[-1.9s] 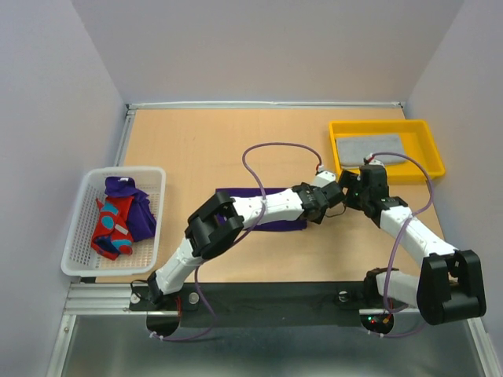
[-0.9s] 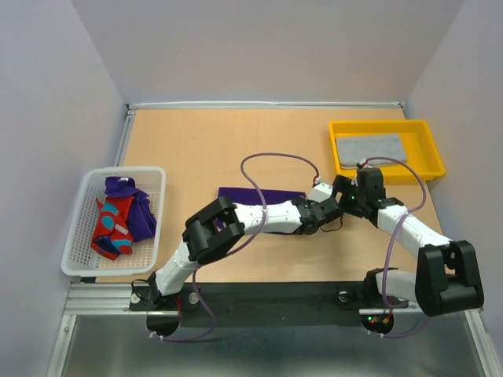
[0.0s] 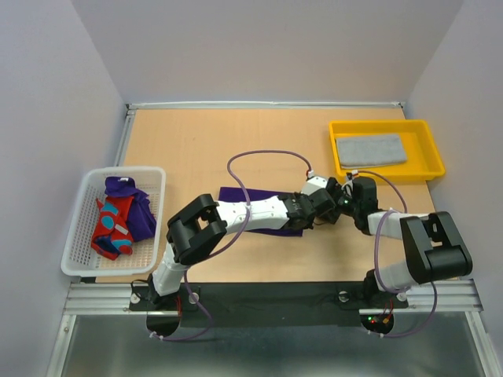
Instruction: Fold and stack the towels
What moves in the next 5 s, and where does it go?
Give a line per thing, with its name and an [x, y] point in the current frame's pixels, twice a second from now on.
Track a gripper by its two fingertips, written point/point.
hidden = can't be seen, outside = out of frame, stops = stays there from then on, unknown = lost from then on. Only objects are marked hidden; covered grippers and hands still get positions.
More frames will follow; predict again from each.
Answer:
folded purple towel: [263, 211] [263, 212] [264, 213] [265, 213] [266, 212] [266, 213] [267, 213] [285, 191] [303, 169] [327, 152] [351, 149]
robot's left gripper: [300, 218]/[304, 219] [294, 220]/[312, 228] [296, 228]/[306, 233] [298, 228]/[301, 229] [301, 222]/[304, 223] [303, 222]/[306, 223] [300, 223]/[308, 226] [269, 210]/[295, 216] [195, 172]/[222, 170] [188, 183]/[214, 182] [186, 184]/[212, 182]
robot's right gripper: [302, 198]/[312, 210] [307, 197]/[321, 207] [308, 197]/[323, 207] [304, 198]/[317, 208] [301, 200]/[311, 212] [294, 201]/[302, 213] [294, 215]/[295, 215] [297, 201]/[298, 202] [323, 162]/[325, 162] [355, 142]/[356, 142] [382, 143]/[383, 142]

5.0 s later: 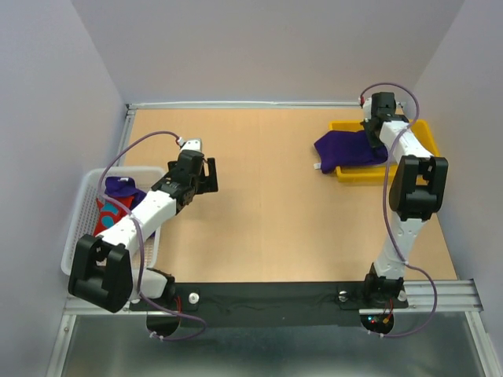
folded purple towel: [351, 149] [361, 148] [367, 151] [368, 151] [370, 152] [373, 151] stops
robot's left gripper: [186, 184]/[212, 182] [186, 184]/[212, 182] [187, 184]/[213, 182] [188, 185]/[214, 184] [188, 185]/[214, 184] [188, 185]/[214, 184] [188, 185]/[214, 184] [186, 183]/[212, 182] [184, 182]/[209, 180] [159, 168]/[187, 158] [104, 197]/[126, 178]
robot's right gripper: [382, 143]/[383, 142] [393, 139]/[394, 138] [395, 139]/[397, 139] [397, 138]/[398, 138] [397, 138]/[399, 138] [399, 148]/[415, 144] [408, 125]/[429, 128] [351, 136]/[351, 137] [338, 142]/[339, 142] [350, 110]/[369, 115] [317, 156]/[336, 158]

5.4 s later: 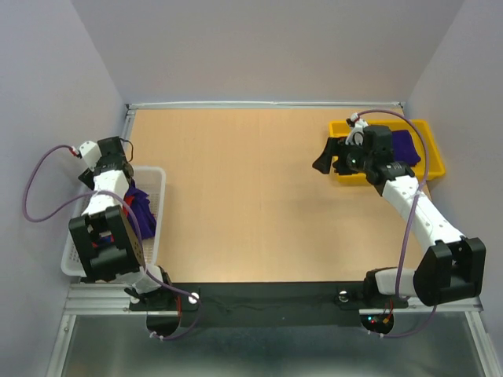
loose purple towel: [134, 207] [141, 175] [187, 131] [244, 119] [252, 170] [231, 214] [231, 216] [232, 216] [236, 219] [244, 225] [255, 234]
robot's left gripper: [100, 194]/[116, 179] [106, 142]/[106, 142] [146, 39]/[146, 39] [276, 45]/[276, 45] [194, 104]/[195, 104] [178, 198]/[205, 188] [216, 176]/[244, 177] [240, 179]/[263, 182] [243, 185]/[261, 187] [226, 207]/[244, 203] [225, 234]/[238, 229]
robot's right gripper: [312, 164]/[331, 164] [313, 169]/[331, 169] [314, 167]/[333, 166] [324, 159]/[345, 159] [319, 169]/[338, 168] [290, 197]/[306, 194] [269, 215]/[281, 213] [270, 218]/[274, 218] [276, 219]/[276, 219] [295, 210]/[295, 210] [291, 197]/[291, 197]

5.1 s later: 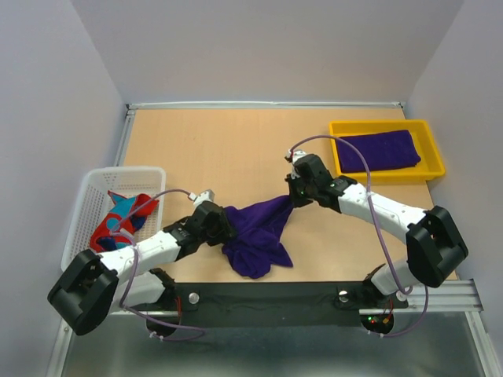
robot's left gripper: [225, 235]/[236, 231] [215, 239]/[228, 233] [215, 207]/[232, 204] [219, 204]/[235, 203] [230, 201]/[230, 201] [229, 199]/[229, 199] [221, 188]/[221, 188] [210, 220]/[210, 220] [213, 221]/[213, 221] [214, 223]/[214, 223] [223, 234]/[223, 234]
robot's right gripper: [291, 198]/[291, 198] [299, 218]/[305, 216] [292, 207]/[302, 203] [290, 205]/[299, 202] [279, 209]/[287, 206] [281, 202]/[281, 202] [265, 202]/[268, 199] [268, 201]/[277, 194] [271, 199]/[280, 194] [281, 207]/[291, 202] [295, 206]/[306, 204]

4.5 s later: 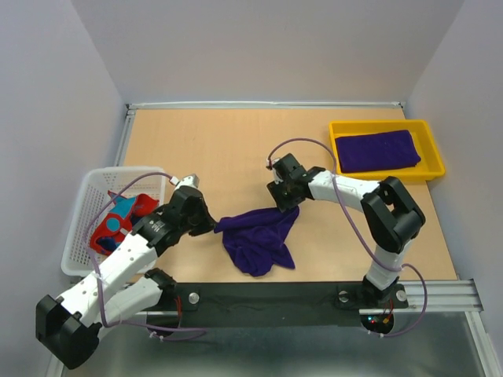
loose purple towel: [259, 239] [260, 239] [260, 239] [262, 230] [264, 218] [263, 221] [263, 221] [263, 221] [266, 216] [270, 209] [274, 202]
robot's left gripper: [214, 223]/[214, 223] [223, 234]/[223, 234] [223, 232]/[223, 232] [222, 225]/[222, 225] [236, 173]/[236, 173] [215, 192]/[215, 192] [214, 197]/[214, 197] [214, 197]/[214, 197] [215, 195]/[215, 195] [216, 199]/[216, 199] [220, 218]/[220, 218]
robot's right gripper: [281, 207]/[291, 202] [295, 207]/[306, 204] [269, 209]/[277, 203] [273, 207]/[273, 207] [277, 184]/[281, 181] [277, 186]/[287, 180] [281, 189]/[290, 183] [290, 187]/[298, 182] [296, 182]/[296, 182] [308, 172]/[309, 172] [295, 191]/[303, 188]

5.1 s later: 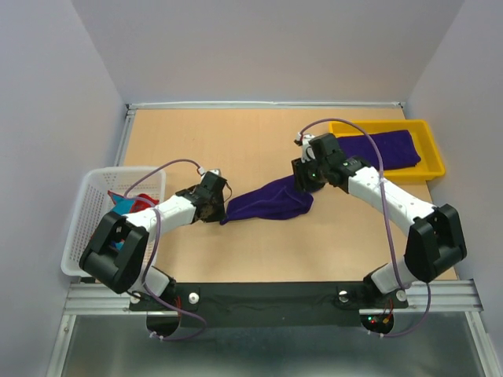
loose purple towel: [274, 200] [274, 200] [274, 200] [274, 200] [274, 200] [274, 200] [274, 200] [275, 199] [264, 155] [250, 121] [244, 114]
robot's left gripper: [220, 217]/[220, 217] [220, 216]/[220, 216] [220, 216]/[220, 216] [219, 215]/[219, 215] [219, 216]/[219, 216] [219, 216]/[219, 216] [220, 214]/[220, 214] [218, 213]/[218, 213] [209, 129]/[209, 129] [197, 52]/[197, 52] [164, 51]/[164, 51]
robot's right gripper: [292, 189]/[301, 185] [281, 191]/[292, 184] [285, 191]/[291, 187] [289, 184]/[292, 182] [290, 184]/[297, 180] [292, 180]/[300, 176] [286, 189]/[295, 183] [292, 184]/[292, 184] [302, 114]/[302, 114] [325, 44]/[325, 44] [341, 31]/[341, 31]

